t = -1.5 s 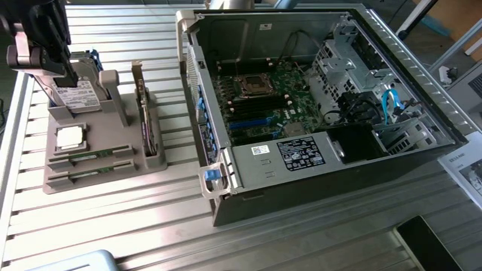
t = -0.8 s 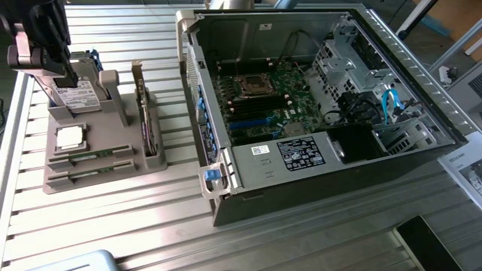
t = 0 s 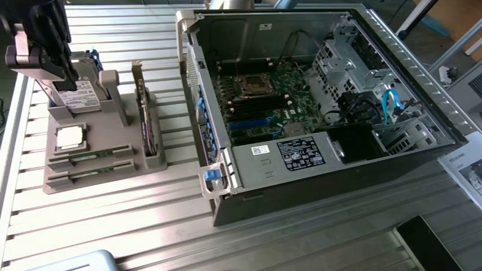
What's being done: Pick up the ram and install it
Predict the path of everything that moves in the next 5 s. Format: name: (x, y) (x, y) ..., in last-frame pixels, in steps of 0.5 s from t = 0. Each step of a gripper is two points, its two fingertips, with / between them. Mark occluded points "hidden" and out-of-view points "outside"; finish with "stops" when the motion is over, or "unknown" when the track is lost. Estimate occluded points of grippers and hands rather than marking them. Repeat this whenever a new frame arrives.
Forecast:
gripper: (72, 81)/(72, 85) (73, 79)/(71, 87) (75, 83)/(73, 90) (77, 86)/(76, 94) (79, 91)/(78, 99) (81, 97)/(80, 104) (83, 102)/(82, 109) (85, 105)/(84, 113) (87, 110)/(86, 117) stops

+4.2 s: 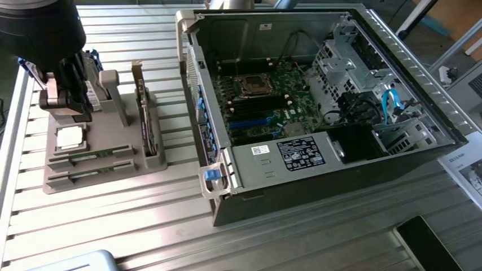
gripper: (87, 111)/(87, 118) (88, 111)/(87, 118) (89, 110)/(88, 118) (90, 110)/(89, 117) (90, 111)/(89, 118) (90, 112)/(89, 120) (90, 114)/(89, 122) (89, 118)/(89, 125) (89, 119)/(89, 127) stops

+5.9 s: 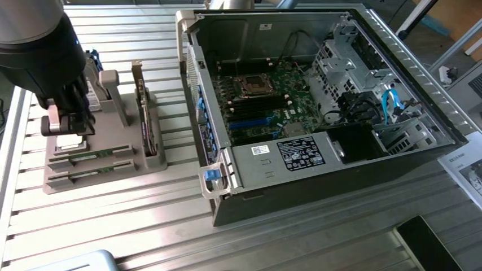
gripper: (90, 123)/(89, 131) (90, 126)/(90, 134) (91, 131)/(91, 140) (92, 136)/(92, 144) (94, 141)/(94, 149) (97, 146)/(97, 154) stops

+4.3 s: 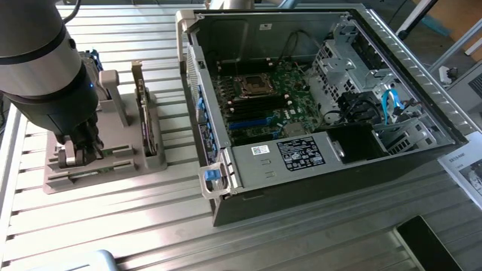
gripper: (98, 148)/(98, 156) (98, 148)/(98, 156) (98, 148)/(98, 156) (99, 151)/(99, 158) (101, 153)/(100, 160) (101, 153)/(101, 161) (102, 154)/(101, 162) (103, 156)/(103, 164) (104, 158)/(104, 166) (106, 161)/(106, 168) (108, 163)/(107, 171)

